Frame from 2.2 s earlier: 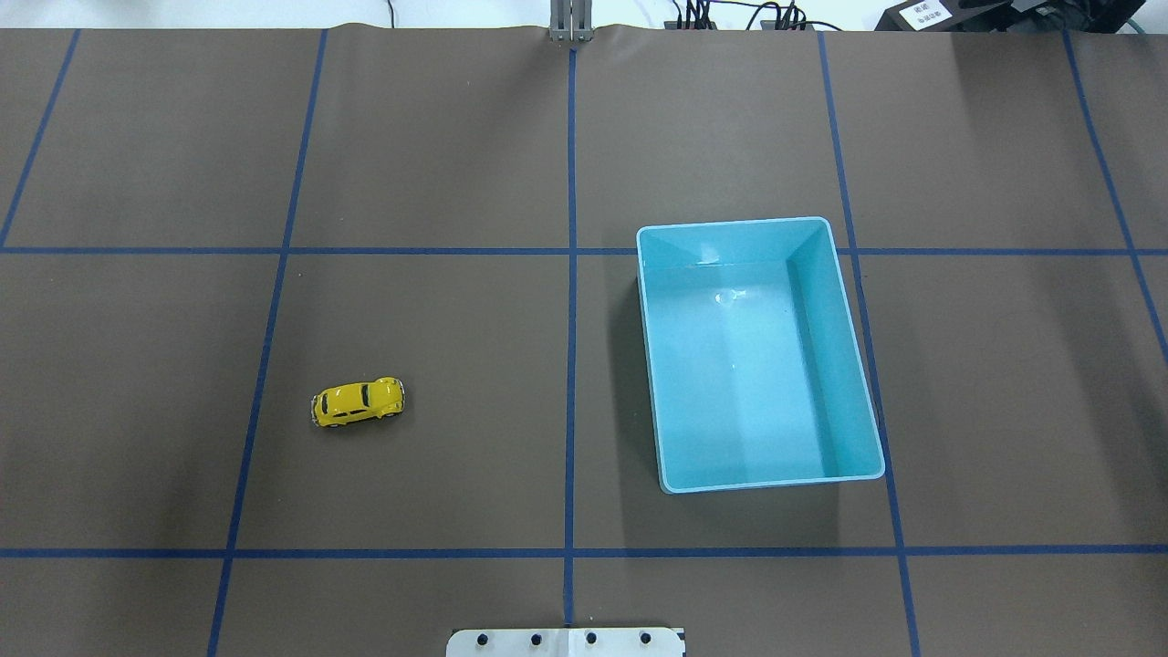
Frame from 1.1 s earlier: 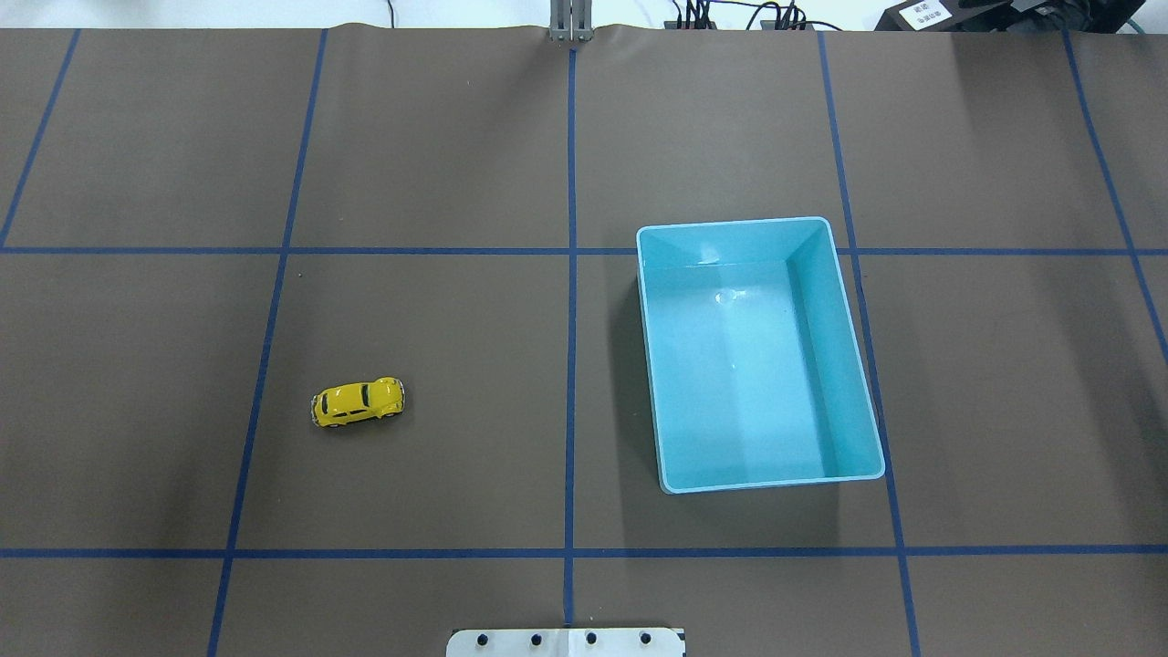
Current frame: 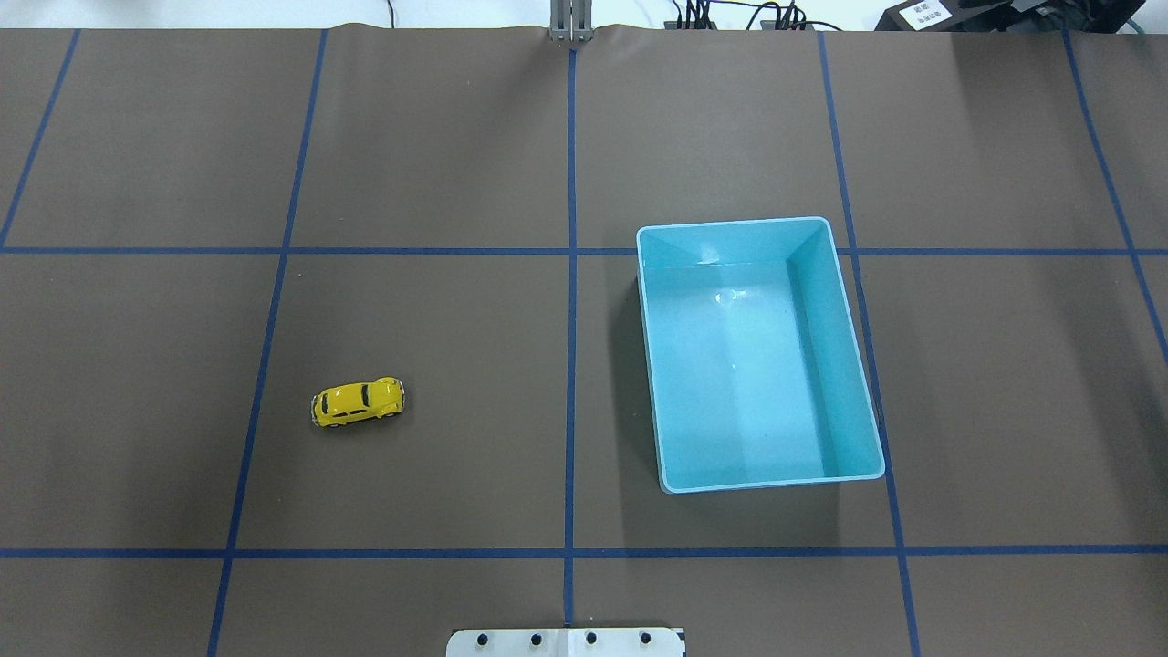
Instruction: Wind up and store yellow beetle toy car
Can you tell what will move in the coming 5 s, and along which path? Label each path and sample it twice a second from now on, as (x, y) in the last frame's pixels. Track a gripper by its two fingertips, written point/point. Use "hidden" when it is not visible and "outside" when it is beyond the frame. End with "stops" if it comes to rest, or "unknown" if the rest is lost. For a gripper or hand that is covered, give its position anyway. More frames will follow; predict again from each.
robot's left gripper: outside outside (31, 148)/(103, 193) (235, 248)/(276, 312) (333, 325)/(357, 401) (359, 349)/(370, 424) (365, 369)/(369, 441) (372, 375)/(374, 443) (376, 375)/(379, 441) stops

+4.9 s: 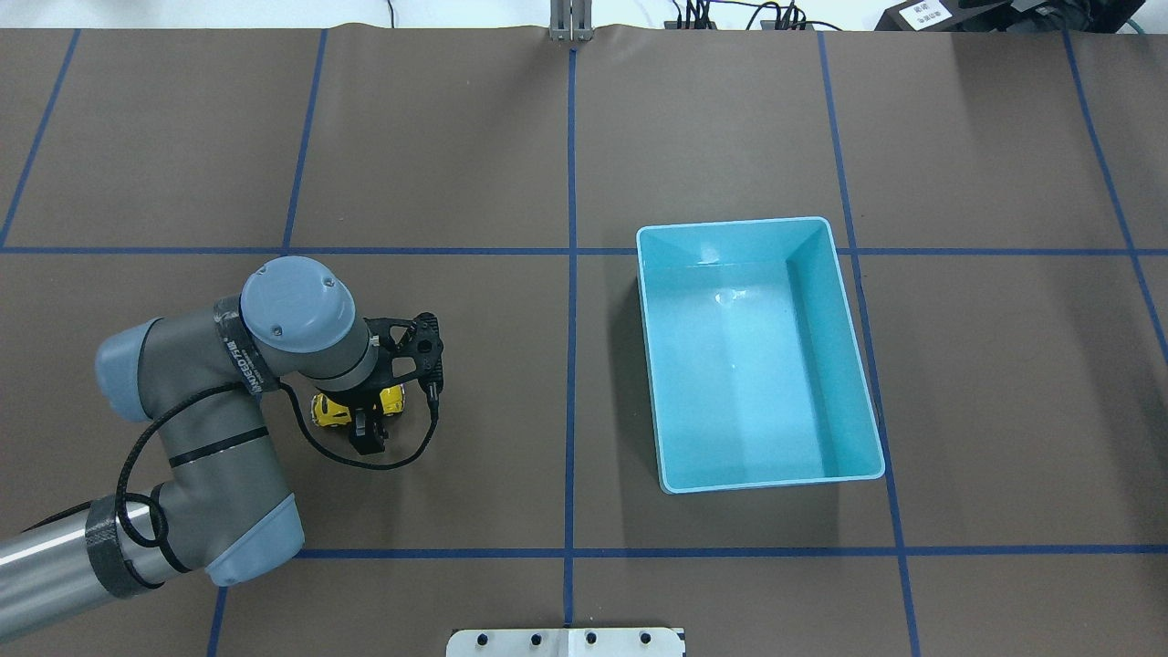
yellow beetle toy car: (358, 401) (358, 402) (360, 400) (364, 394) (368, 392) (371, 391) (360, 395) (350, 399) (325, 403) (300, 403) (300, 403)
robot's left gripper: (377, 370)/(380, 434) (379, 370)/(382, 431) (383, 381)/(385, 417) (391, 371)/(393, 406) (403, 362)/(404, 398) (398, 369)/(398, 404) (394, 374)/(394, 409) (378, 379)/(378, 415) (352, 383)/(351, 418) (326, 385)/(325, 420) (306, 391)/(304, 426)

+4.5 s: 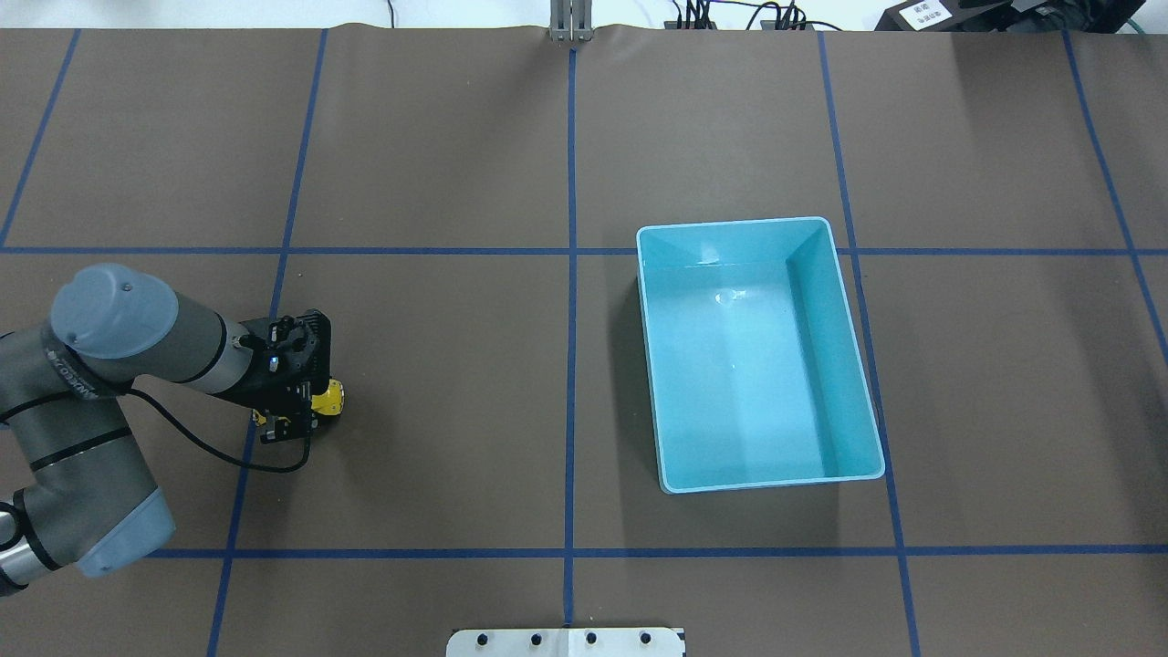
yellow beetle toy car: (299, 403) (300, 403) (301, 403) (366, 394) (534, 368) (583, 358) stops
robot's left gripper: (326, 385)/(325, 420) (306, 391)/(304, 426) (285, 391)/(283, 427) (273, 368)/(270, 431) (261, 361)/(259, 426) (249, 356)/(247, 422) (182, 292)/(191, 355) (45, 211)/(77, 267) outside outside outside
robot's right gripper: outside outside outside outside outside outside outside outside (1123, 230)/outside (1018, 213)/(1066, 188) (924, 218)/(966, 185)

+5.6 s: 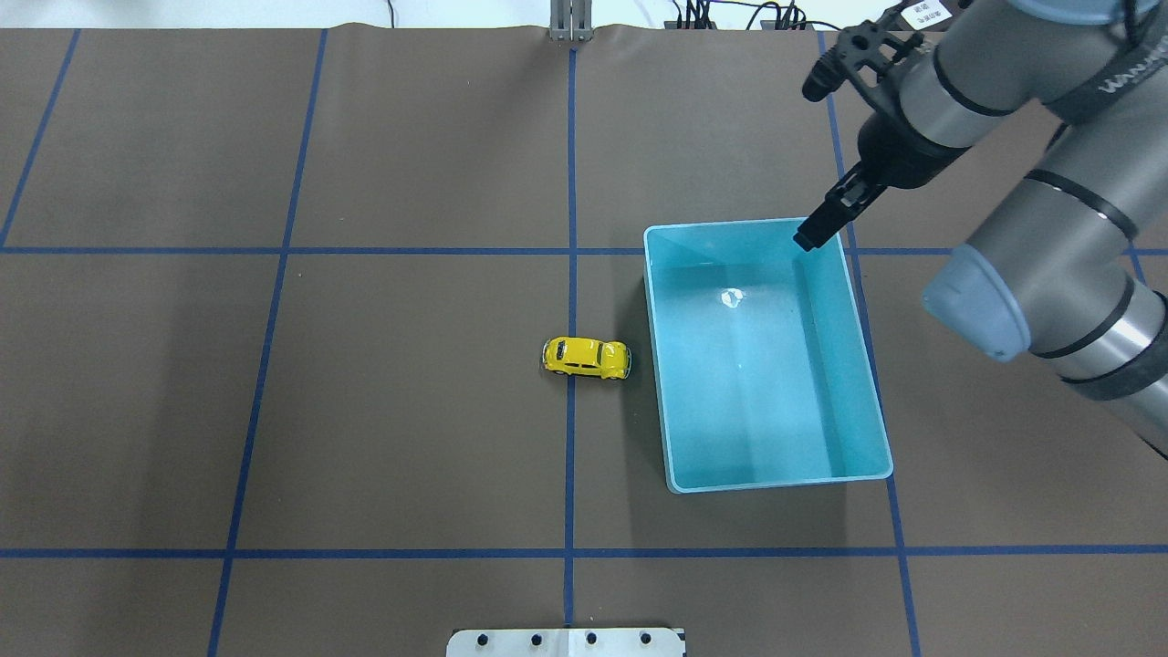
robot's right gripper: (798, 247)/(844, 200) (704, 290)/(743, 227) (617, 354)/(644, 291) (565, 385)/(585, 319) (561, 409)/(570, 339) (576, 402)/(578, 333) (578, 386)/(581, 319) (572, 375)/(578, 310) (581, 378)/(587, 315) (586, 376)/(590, 325) (585, 368)/(587, 337)

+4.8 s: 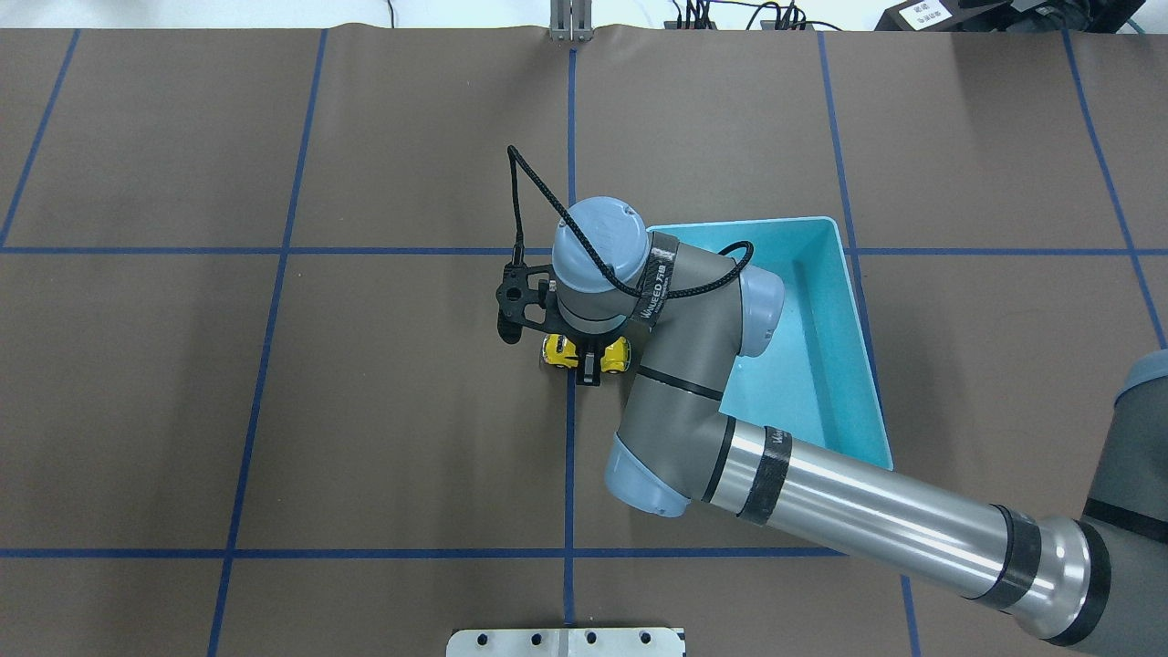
yellow beetle toy car: (586, 352) (591, 344) (606, 335) (713, 335) (757, 349) (755, 349) (750, 358) (749, 362) (745, 374) stops
robot's right gripper: (586, 367)/(588, 337) (576, 369)/(578, 337) (610, 355)/(612, 320) (726, 352)/(721, 315) (768, 365)/(757, 331) (761, 364)/(752, 333) (757, 373)/(749, 342) (758, 377)/(749, 343) (765, 383)/(749, 316) (858, 342)/(849, 272) (1096, 303)/(1109, 241)

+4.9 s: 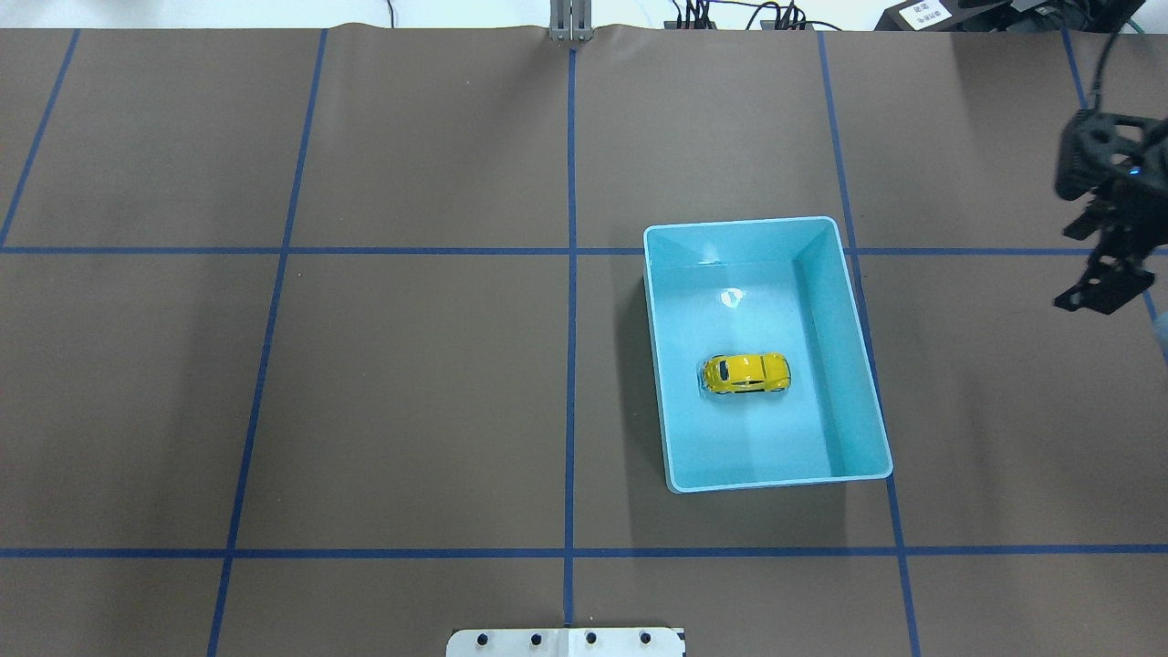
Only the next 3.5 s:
robot's right gripper: (1055, 309)/(1064, 244) outside outside outside outside outside outside outside

